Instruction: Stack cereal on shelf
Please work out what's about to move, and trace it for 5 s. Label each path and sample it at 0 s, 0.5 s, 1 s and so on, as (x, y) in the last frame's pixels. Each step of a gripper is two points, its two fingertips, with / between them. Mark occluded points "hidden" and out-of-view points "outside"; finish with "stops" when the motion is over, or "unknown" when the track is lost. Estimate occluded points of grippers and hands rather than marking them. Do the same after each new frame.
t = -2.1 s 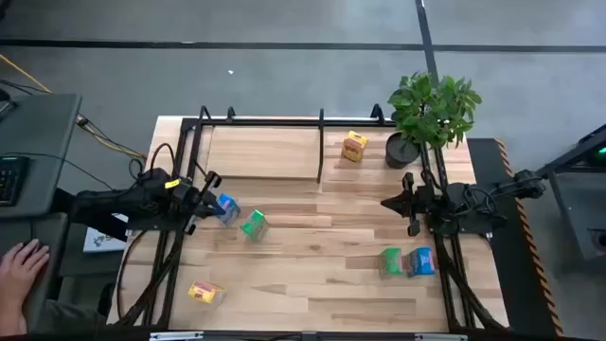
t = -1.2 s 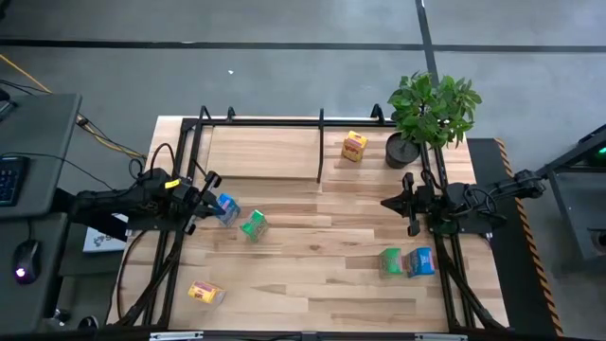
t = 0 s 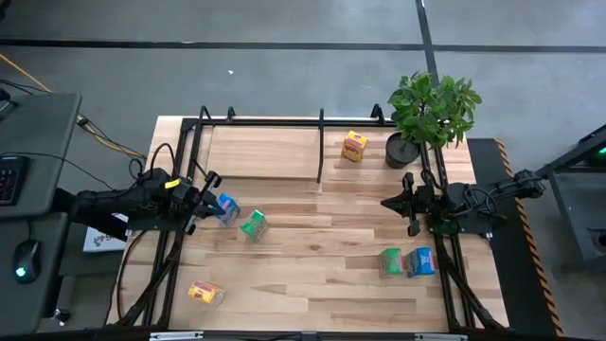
robot's right gripper: (381, 203)/(381, 203) (381, 203)/(381, 203) (384, 198)/(384, 198) (383, 182)/(383, 182) (371, 213)/(380, 204) (388, 255)/(406, 252) (383, 262)/(402, 259) (383, 265)/(402, 263) (388, 260)/(404, 259) (385, 263)/(395, 261) (305, 222)/(309, 212)

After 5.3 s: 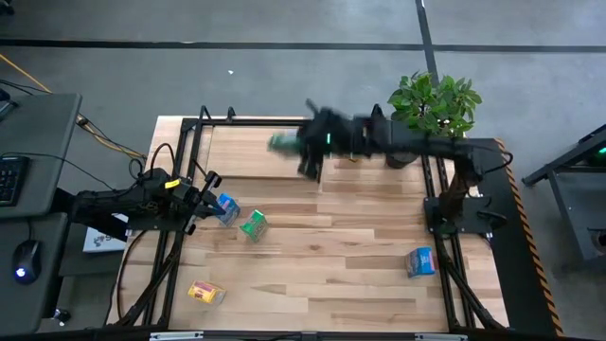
green cereal box: (287, 144) (287, 124) (297, 141) (303, 150) (307, 154) (309, 153) (311, 146) (313, 139) stops
robot's right gripper: (294, 144)/(298, 134) (288, 122)/(292, 113) (303, 143)/(305, 135) (305, 158)/(306, 149) (313, 156)/(314, 147) (309, 161)/(311, 153) (308, 145)/(309, 136) (312, 145)/(313, 136) (311, 148)/(313, 136) (308, 142)/(311, 129) (304, 135)/(308, 121)

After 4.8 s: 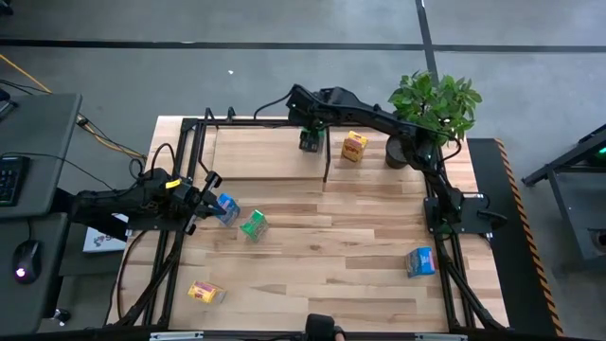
robot's left gripper: (226, 214)/(225, 214) (226, 214)/(225, 214) (226, 214)/(225, 214) (226, 214)/(225, 214) (226, 214)/(225, 214) (217, 209)/(217, 209) (240, 183)/(236, 195) (246, 192)/(249, 207) (246, 205)/(257, 218) (248, 209)/(259, 223) (248, 218)/(259, 233)
robot's right gripper: (305, 135)/(309, 121) (295, 149)/(298, 137) (304, 186)/(305, 173) (324, 215)/(325, 201) (320, 213)/(320, 198) stops

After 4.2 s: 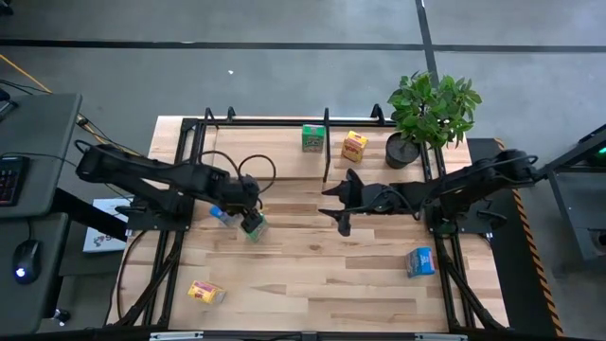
green cereal box: (254, 225) (254, 225) (254, 225) (260, 215) (274, 190) (289, 164) (298, 156) (306, 153) stops
robot's left gripper: (247, 206)/(258, 219) (248, 212)/(259, 226) (249, 220)/(259, 235) (251, 220)/(258, 231) (264, 212)/(266, 222) (283, 161)/(283, 172) (304, 158)/(301, 168) (305, 150)/(303, 161) (306, 146)/(303, 160) (309, 132)/(307, 147) (283, 132)/(283, 142)
robot's right gripper: (318, 209)/(321, 194) (318, 209)/(321, 194) (318, 209)/(321, 194) (318, 209)/(321, 194) (317, 209)/(320, 193) (314, 201)/(317, 184) (320, 195)/(323, 178) stops

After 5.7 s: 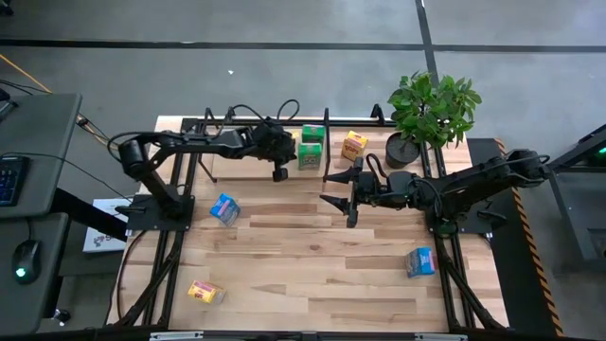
robot's left gripper: (296, 157)/(296, 157) (300, 154)/(300, 154) (277, 140)/(277, 140) (242, 175)/(242, 175) (227, 170)/(227, 171) stops
robot's right gripper: (320, 195)/(323, 178) (320, 195)/(323, 178) (320, 192)/(324, 175) (320, 190)/(324, 173) (321, 190)/(324, 173) (320, 191)/(324, 174) (321, 202)/(321, 188) (341, 218)/(348, 205) (371, 252)/(382, 244) (397, 265)/(412, 262) (418, 249)/(435, 247)

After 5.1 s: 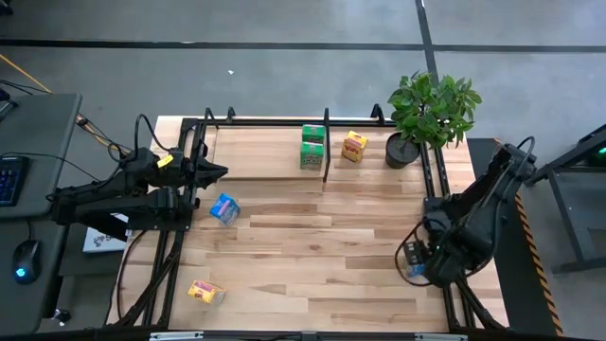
blue cereal box: (419, 262) (419, 262) hidden hidden hidden hidden (354, 219) (302, 168) (279, 147) stops
robot's right gripper: (420, 254)/(437, 252) (419, 263)/(437, 260) (420, 260)/(437, 256) (413, 261)/(430, 259) (411, 262)/(426, 259) (406, 259)/(413, 257) (349, 238)/(352, 232) (300, 170)/(303, 161) (278, 151)/(281, 144) (282, 152)/(285, 145) (282, 154)/(285, 145)

